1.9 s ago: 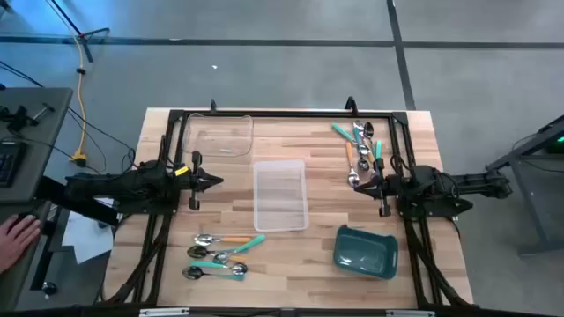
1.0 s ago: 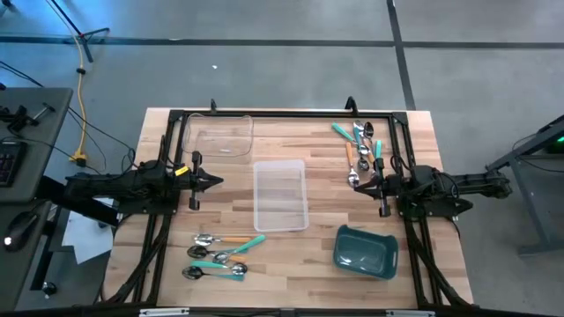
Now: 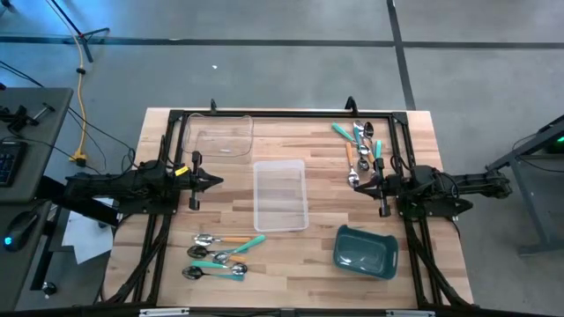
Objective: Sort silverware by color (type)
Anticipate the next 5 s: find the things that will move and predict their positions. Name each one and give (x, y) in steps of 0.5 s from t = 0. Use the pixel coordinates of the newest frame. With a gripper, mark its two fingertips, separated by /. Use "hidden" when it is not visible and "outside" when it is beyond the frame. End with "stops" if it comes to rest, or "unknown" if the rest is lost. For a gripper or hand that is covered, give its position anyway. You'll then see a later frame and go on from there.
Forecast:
robot's right gripper: (354, 189)/(354, 189) (354, 189)/(354, 189) (354, 189)/(354, 189) (354, 189)/(354, 189) (354, 189)/(354, 189) (364, 181)/(364, 181) (356, 185)/(356, 185) (355, 186)/(355, 186) (354, 187)/(353, 180) (355, 188)/(353, 176) (370, 150)/(371, 137)

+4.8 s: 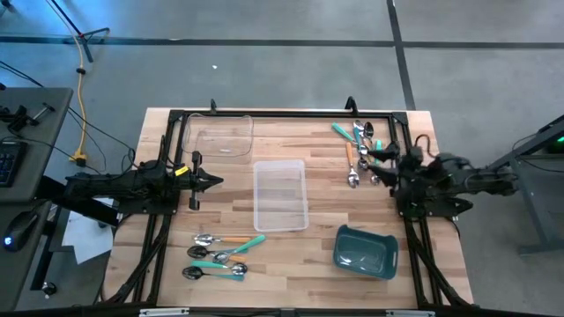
orange-handled spoon: (352, 166) (352, 166) (352, 166) (352, 166) (352, 166) (352, 166) (352, 166) (351, 166) (350, 162) (342, 145) (324, 135)
robot's right gripper: (368, 164)/(367, 152) (356, 148)/(359, 134) (337, 149)/(346, 140) (347, 157)/(359, 152) (346, 157)/(358, 153) (344, 160)/(356, 156) (343, 161)/(355, 158) (346, 161)/(350, 160) (346, 160)/(348, 159) (337, 134)/(338, 134) (323, 134)/(323, 133)

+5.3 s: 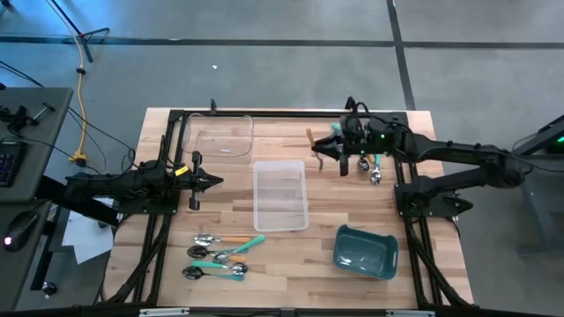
orange-handled spoon: (315, 150) (303, 156) (303, 154) (303, 154) (303, 154) (303, 154) (303, 154) (303, 154) (303, 153) (301, 151) (300, 149)
robot's left gripper: (223, 181)/(223, 181) (223, 181)/(223, 181) (215, 171)/(215, 172) (215, 156)/(215, 156) (259, 154)/(260, 155) (286, 139)/(289, 149) (301, 138)/(303, 151) (305, 133)/(306, 146) (305, 136)/(305, 139) stops
robot's right gripper: (312, 146)/(312, 144) (301, 150)/(301, 148) (301, 150)/(301, 149) (301, 150)/(301, 148) (301, 150)/(301, 148) (301, 151)/(301, 149) (301, 150)/(301, 149) (301, 151)/(301, 149) (301, 150)/(301, 148) (301, 150)/(301, 147) (306, 145)/(306, 138)

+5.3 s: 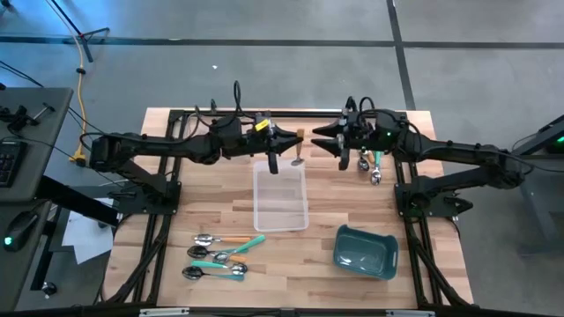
orange-handled spoon: (299, 148) (276, 147) (259, 150) (253, 149) (227, 128) (218, 128) (220, 135) (220, 139) (219, 139) (217, 145) (216, 149)
robot's left gripper: (302, 135)/(302, 136) (280, 133)/(280, 134) (255, 139)/(255, 139) (254, 137)/(254, 138) (235, 118)/(235, 119) (230, 122)/(230, 123) (233, 137)/(234, 138) (232, 143)/(232, 144) (231, 144)/(231, 145) (229, 142)/(229, 148) (233, 135)/(233, 143)
robot's right gripper: (312, 138)/(313, 131) (325, 134)/(326, 126) (317, 154)/(316, 145) stops

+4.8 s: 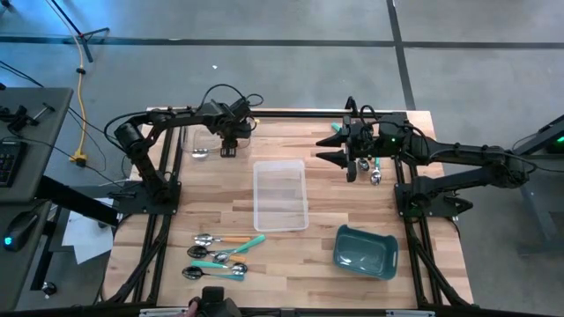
robot's left gripper: (233, 137)/(232, 144) (230, 134)/(230, 142) (234, 116)/(237, 124) (228, 111)/(231, 119) (230, 136)/(231, 143) (233, 140)/(233, 140) stops

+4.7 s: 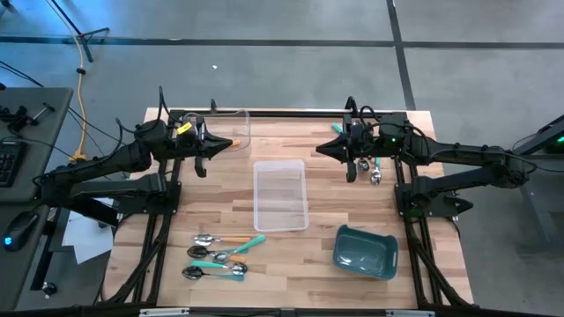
robot's left gripper: (233, 142)/(233, 142) (233, 142)/(233, 142) (229, 161)/(229, 161) (224, 205)/(224, 205) (216, 238)/(216, 238) (222, 243)/(222, 243) (223, 242)/(223, 242) (223, 239)/(223, 245) (224, 236)/(223, 248) stops

